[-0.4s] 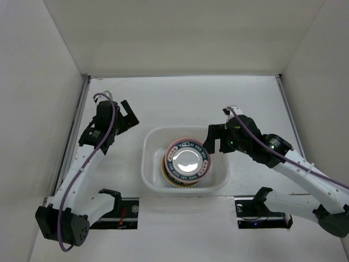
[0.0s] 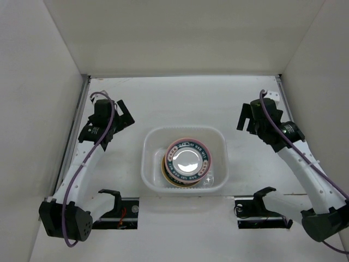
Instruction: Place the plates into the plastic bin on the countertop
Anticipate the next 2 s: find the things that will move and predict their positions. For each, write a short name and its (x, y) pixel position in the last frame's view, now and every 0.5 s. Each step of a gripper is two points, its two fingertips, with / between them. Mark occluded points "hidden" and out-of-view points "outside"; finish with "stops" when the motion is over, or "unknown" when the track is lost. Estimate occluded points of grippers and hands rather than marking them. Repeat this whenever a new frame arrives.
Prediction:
robot's left gripper: (111, 127)/(130, 118) (86, 133)/(103, 119) (79, 141)/(94, 124) stops
robot's right gripper: (243, 123)/(264, 127) (266, 133)/(285, 144) (281, 134)/(298, 150) stops

